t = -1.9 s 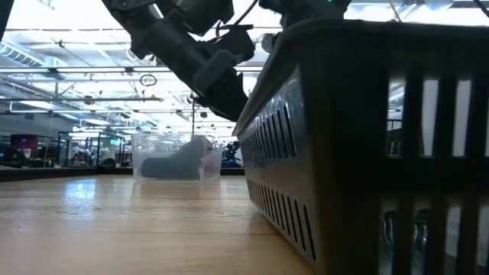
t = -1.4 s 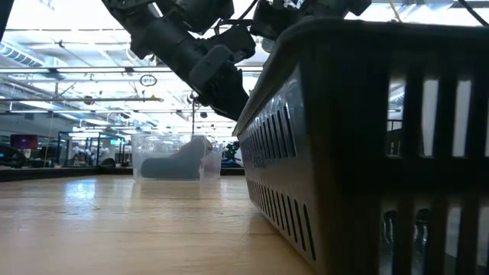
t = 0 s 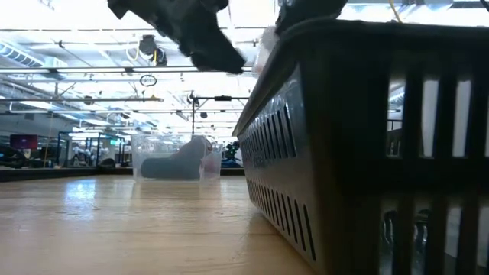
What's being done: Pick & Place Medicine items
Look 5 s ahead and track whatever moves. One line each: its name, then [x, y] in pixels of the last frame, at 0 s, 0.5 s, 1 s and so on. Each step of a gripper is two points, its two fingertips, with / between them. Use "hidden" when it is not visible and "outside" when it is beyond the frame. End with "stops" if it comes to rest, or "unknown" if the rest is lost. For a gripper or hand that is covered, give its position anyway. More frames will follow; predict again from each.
white medicine packet: [271, 55] [314, 27] [357, 32] hidden hidden hidden hidden hidden hidden hidden hidden
robot's left gripper: [243, 75]/[243, 65] [233, 75]/[236, 63] [238, 58]/[241, 45] [237, 59]/[241, 44] [237, 58]/[241, 46] [237, 58]/[240, 47] [237, 59]/[241, 46] [229, 77]/[235, 67] [191, 113]/[207, 107] [162, 134]/[179, 132] [173, 157]/[191, 155]
robot's right gripper: [273, 53]/[268, 60] [319, 33]/[302, 49] [375, 75]/[340, 90] [351, 112]/[321, 119] [356, 148]/[322, 152] [363, 147]/[319, 153] [359, 118]/[315, 129] [353, 12]/[320, 41] [316, 52]/[308, 59] [313, 47]/[309, 53] [314, 51]/[311, 57]

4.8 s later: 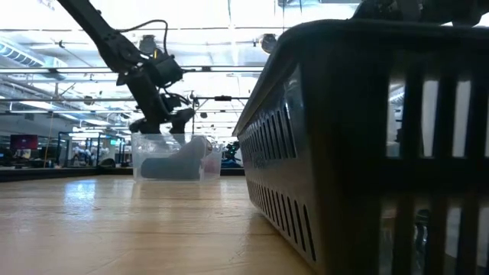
white gauze roll: hidden hidden hidden [181, 125] [204, 93] [235, 95] hidden hidden hidden hidden hidden
robot's left gripper: [168, 149]/[185, 147] [177, 164]/[194, 162] [177, 164]/[186, 164] [176, 143]/[185, 142] [205, 87]/[210, 79] [244, 95]/[247, 87] [272, 148]/[277, 147] [274, 154]/[279, 153] [280, 148]/[285, 148] [264, 63]/[263, 54] [188, 35]/[183, 23]
robot's right gripper: [314, 51]/[311, 57] [314, 51]/[311, 57] [314, 51]/[311, 57] [314, 51]/[311, 57] [313, 47]/[309, 53] [311, 42]/[308, 48] [311, 39]/[308, 46] [311, 39]/[308, 46] [311, 39]/[308, 46] [310, 38]/[308, 48] [295, 71]/[295, 79]

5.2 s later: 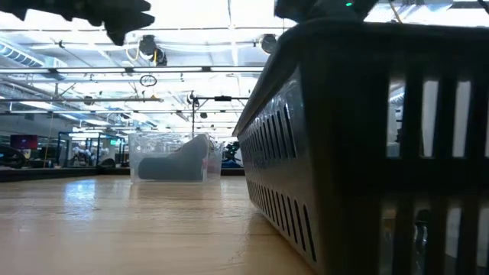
white gauze roll: hidden hidden hidden hidden [251, 105] [272, 52] hidden hidden [272, 120] stops
robot's left gripper: [158, 21]/[152, 8] [144, 35]/[136, 19] [145, 38]/[141, 27] [145, 39]/[141, 28] [145, 42]/[140, 28] [146, 47]/[144, 36] stops
robot's right gripper: [278, 97]/[276, 99] [263, 153]/[262, 155] [261, 161]/[260, 161] [262, 165]/[260, 165] [255, 129]/[252, 131] [268, 41]/[253, 52] [292, 65]/[268, 76] [295, 126]/[268, 130] [300, 147]/[271, 151] [304, 152]/[265, 157] outside/[309, 3]

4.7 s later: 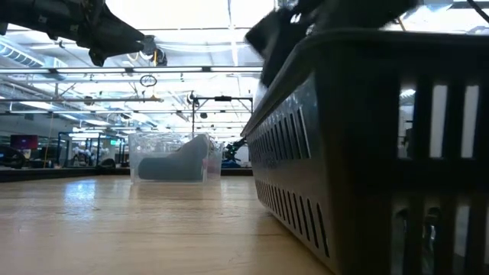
robot's left gripper: [145, 47]/[145, 37] [138, 51]/[135, 40] [127, 64]/[123, 52] [128, 81]/[125, 73] [129, 83]/[126, 75] [130, 82]/[126, 71] [128, 88]/[126, 80] stops
robot's right gripper: [300, 96]/[262, 111] outside outside/[379, 6] [414, 20]/[397, 37] [403, 44]/[389, 57] [382, 68]/[375, 76] [381, 91]/[372, 97] [381, 102]/[372, 105] stops

